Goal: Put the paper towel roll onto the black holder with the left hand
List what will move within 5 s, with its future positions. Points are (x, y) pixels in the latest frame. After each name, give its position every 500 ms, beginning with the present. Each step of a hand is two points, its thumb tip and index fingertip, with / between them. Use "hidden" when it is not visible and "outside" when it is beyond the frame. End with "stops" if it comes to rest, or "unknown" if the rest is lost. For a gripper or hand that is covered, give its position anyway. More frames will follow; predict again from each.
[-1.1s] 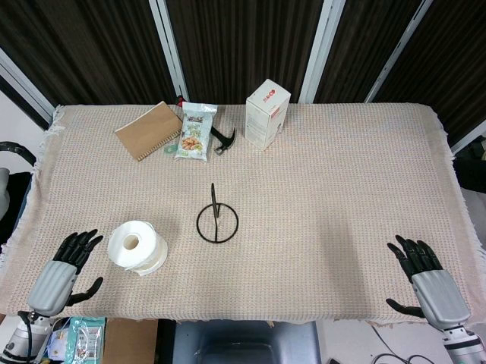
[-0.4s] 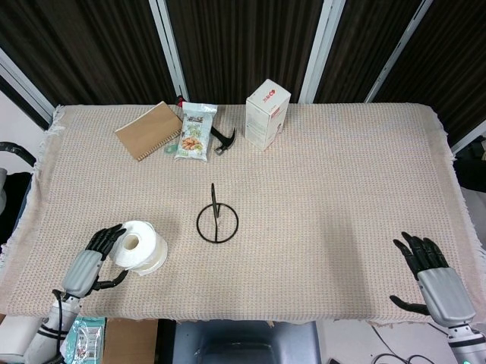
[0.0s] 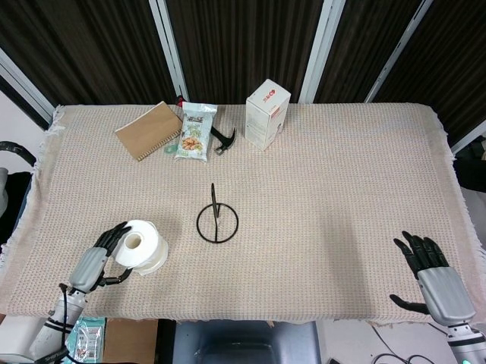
white paper towel roll: (140, 247) (146, 245) (143, 234) (137, 194) (158, 175) (191, 172) (203, 177) (208, 183) (209, 186) (206, 188) (211, 213)
left robot hand: (131, 268)/(131, 227) (144, 265)/(141, 222) (141, 251)/(136, 214) (131, 215)/(118, 172) (149, 196)/(137, 149) (182, 193)/(175, 144) (196, 199)/(190, 151) (204, 205)/(200, 157) (205, 209)/(201, 159) (202, 213)/(196, 158) (199, 210)/(193, 158)
right robot hand: (390, 296)/(394, 239) (390, 296)/(394, 240) (390, 297)/(394, 240) (394, 297)/(399, 239) (396, 296)/(401, 238) (396, 297)/(401, 239) (398, 296)/(405, 237) stops

